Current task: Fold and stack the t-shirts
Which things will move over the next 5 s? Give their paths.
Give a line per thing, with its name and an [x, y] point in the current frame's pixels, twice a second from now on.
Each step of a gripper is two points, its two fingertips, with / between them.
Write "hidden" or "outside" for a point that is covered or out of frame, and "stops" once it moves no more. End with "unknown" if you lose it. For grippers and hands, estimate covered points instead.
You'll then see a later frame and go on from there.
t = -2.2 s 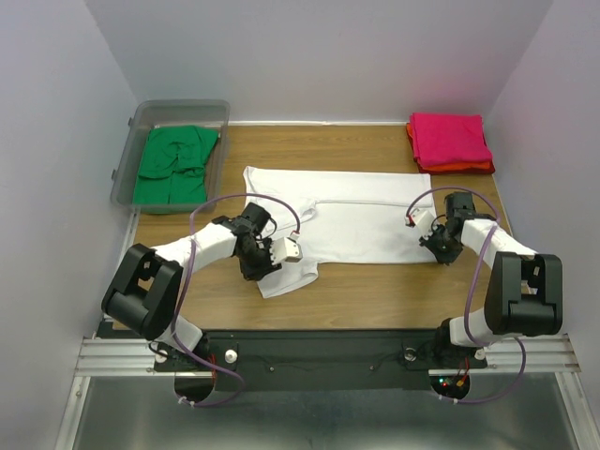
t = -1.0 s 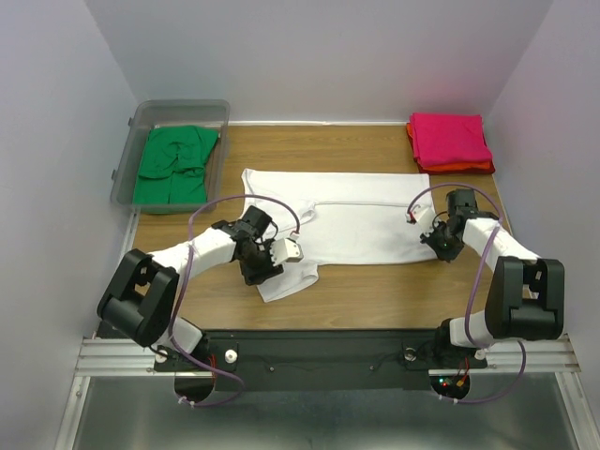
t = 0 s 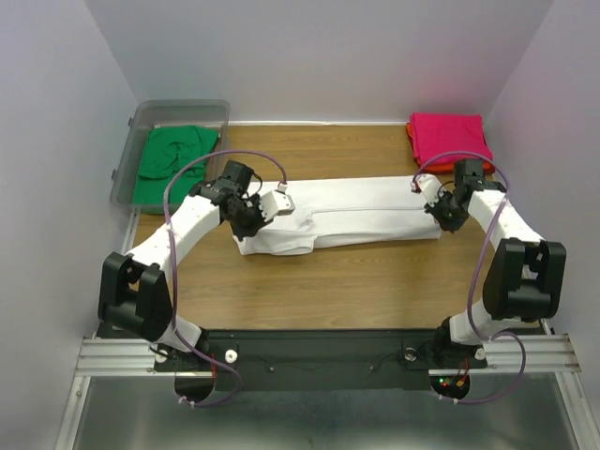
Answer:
left gripper: [243, 237]/[247, 235] [247, 215]/[251, 213] [248, 208]/[252, 207] [248, 211]/[252, 209] [244, 209]/[252, 209] [239, 209]/[250, 209] [236, 229]/[247, 231] [235, 238]/[247, 240] [243, 220]/[254, 222] [256, 198]/[267, 204] [261, 173]/[272, 176]
right gripper: [441, 228]/[445, 231] [437, 209]/[442, 211] [434, 201]/[438, 203] [430, 202]/[435, 204] [425, 200]/[433, 201] [424, 198]/[434, 198] [424, 209]/[434, 206] [424, 221]/[436, 216] [421, 234]/[432, 228] [413, 256]/[423, 249] [395, 244]/[406, 238]

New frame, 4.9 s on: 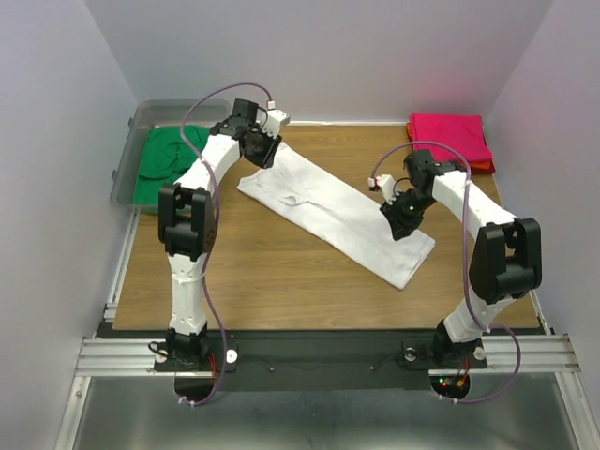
white t-shirt: [338, 214] [341, 220] [322, 223] stops
left gripper: [259, 165]/[269, 168] [271, 202]/[282, 206] [277, 167]/[286, 170] [284, 169]/[294, 168] [285, 177]/[297, 176] [287, 186]/[299, 184] [290, 181]/[302, 179] [293, 183]/[301, 181] [300, 184]/[308, 183] [299, 188]/[309, 186] [276, 159]/[286, 158]
right gripper: [395, 240]/[407, 234] [395, 261]/[405, 252] [336, 274]/[348, 265] [343, 225]/[355, 219] [329, 201]/[341, 197] [329, 204]/[341, 199] [329, 205]/[341, 201] [329, 205]/[341, 201] [330, 206]/[342, 202] [331, 209]/[343, 204] [327, 195]/[339, 191]

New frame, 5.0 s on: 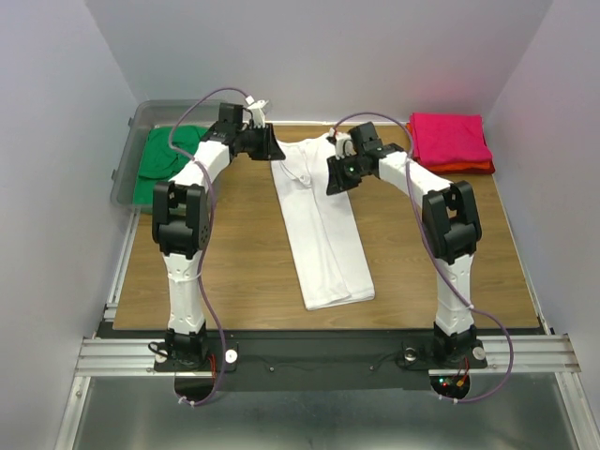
white t-shirt: [322, 223] [322, 224] [323, 228] [325, 229] [322, 223] [311, 211] [317, 201] stops
left gripper: [276, 159]/[286, 158] [283, 164]/[293, 162] [282, 167]/[292, 165] [281, 161]/[291, 159] [280, 179]/[290, 178] [286, 181]/[295, 182] [285, 183]/[294, 185] [264, 213]/[281, 205] [281, 275]/[288, 263] [294, 290]/[297, 277] [293, 283]/[295, 278]
right gripper: [327, 195]/[339, 191] [306, 164]/[318, 163] [297, 192]/[310, 190] [309, 190]/[321, 188] [333, 198]/[344, 196] [331, 204]/[343, 201] [334, 196]/[345, 193] [354, 214]/[371, 214] [355, 261]/[368, 269] [348, 272]/[354, 282] [351, 277]/[353, 280]

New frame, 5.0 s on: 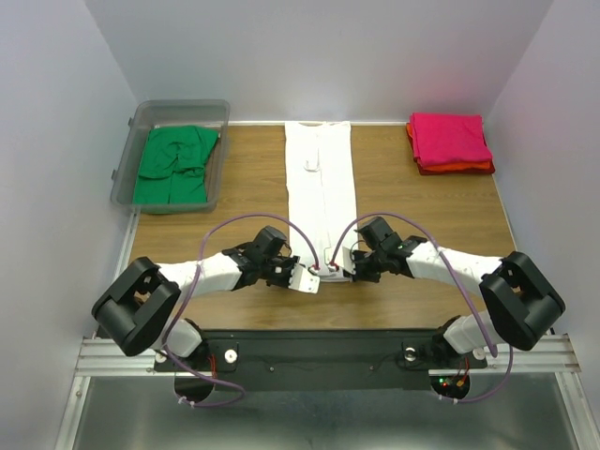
white t-shirt: [322, 202] [321, 203] [320, 203] [320, 195] [318, 190] [316, 187] [316, 187] [318, 186] [323, 183] stops
left gripper: [293, 283]/[295, 278] [290, 276]/[292, 272] [288, 259]/[290, 255] [286, 211]/[289, 208] [281, 197]/[287, 193] [265, 195]/[280, 190] [267, 196]/[282, 192] [279, 195]/[293, 193] [266, 202]/[286, 196] [277, 240]/[293, 233] [290, 238]/[298, 230]
right gripper: [351, 277]/[352, 280] [354, 269]/[357, 273] [356, 251]/[359, 254] [351, 208]/[355, 211] [348, 192]/[354, 197] [351, 186]/[366, 193] [346, 188]/[362, 191] [336, 195]/[350, 194] [352, 199]/[369, 203] [353, 226]/[367, 236] [347, 225]/[356, 234]

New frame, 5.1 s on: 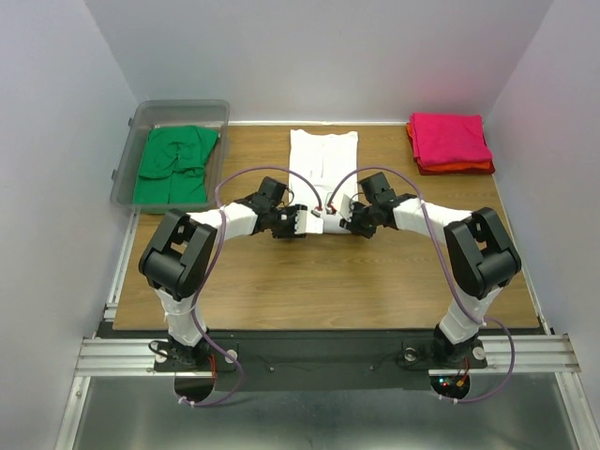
white t-shirt: [323, 183] [323, 183] [323, 183] [323, 197] [321, 225] [322, 243] [317, 235] [317, 250] [315, 267] stops
left gripper: [293, 237]/[299, 229] [292, 233]/[294, 229] [291, 232]/[294, 228] [288, 234]/[291, 230] [282, 252]/[285, 249] [286, 252]/[291, 250] [280, 216]/[285, 214] [276, 237]/[283, 236] [274, 242]/[286, 242] [295, 247]/[306, 248] [300, 245]/[308, 247]
right gripper: [346, 225]/[352, 233] [348, 226]/[353, 232] [351, 226]/[354, 230] [358, 226]/[361, 230] [367, 239]/[370, 243] [360, 240]/[364, 243] [350, 221]/[354, 223] [351, 232]/[356, 233] [346, 223]/[358, 220] [325, 211]/[334, 211] [319, 207]/[328, 211]

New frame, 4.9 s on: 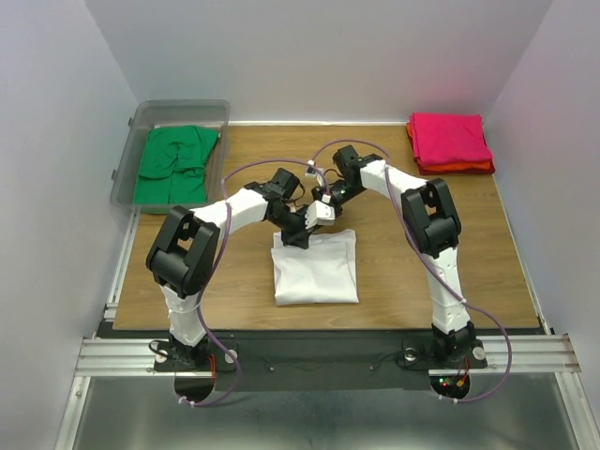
white t-shirt: [315, 267] [316, 268] [316, 265] [315, 261] [314, 257] [313, 254] [316, 243] [322, 227] [322, 222] [320, 217] [319, 215]
left gripper: [299, 247]/[307, 248] [305, 241]/[311, 241] [307, 235]/[313, 235] [307, 230]/[313, 230] [295, 219]/[307, 217] [283, 208]/[300, 205] [280, 214]/[297, 211] [282, 210]/[293, 208] [284, 201]/[296, 200] [285, 212]/[297, 213] [298, 226]/[312, 229]
right gripper: [317, 205]/[326, 209] [329, 215]/[337, 216] [328, 211]/[336, 212] [323, 203]/[332, 205] [332, 208]/[344, 207] [341, 213]/[356, 209] [340, 212]/[355, 210] [341, 198]/[354, 197] [340, 199]/[353, 198] [339, 217]/[353, 215] [329, 234]/[344, 230]

